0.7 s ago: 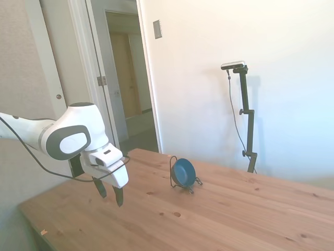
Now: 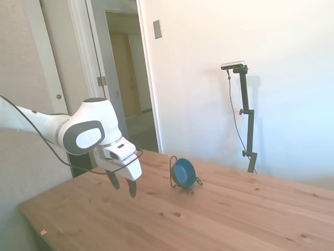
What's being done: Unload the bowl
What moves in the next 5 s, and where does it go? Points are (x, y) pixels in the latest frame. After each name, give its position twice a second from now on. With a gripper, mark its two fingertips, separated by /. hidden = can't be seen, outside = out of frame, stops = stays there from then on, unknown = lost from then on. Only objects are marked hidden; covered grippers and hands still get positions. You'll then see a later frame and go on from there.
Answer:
gripper: (134, 194)/(119, 187) (158, 180)/(142, 175) (178, 176)/(160, 172) (180, 171)/(162, 168) (184, 173)/(165, 169) (184, 173)/(165, 169) (186, 172)/(168, 169) (187, 173)/(168, 170) (184, 173)/(170, 171) (180, 171)/(173, 170) (177, 169)/(177, 169)

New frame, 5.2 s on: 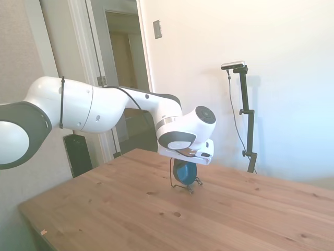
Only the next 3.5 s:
blue bowl: (185, 171) (186, 166) (170, 168) (151, 185) (148, 196) (146, 207) stops
gripper: (177, 167)/(177, 167) (174, 161)/(174, 161) (157, 162)/(157, 162) (134, 186)/(134, 186) (133, 203)/(133, 203) (131, 205)/(131, 205) (134, 206)/(128, 206) (143, 200)/(127, 200)

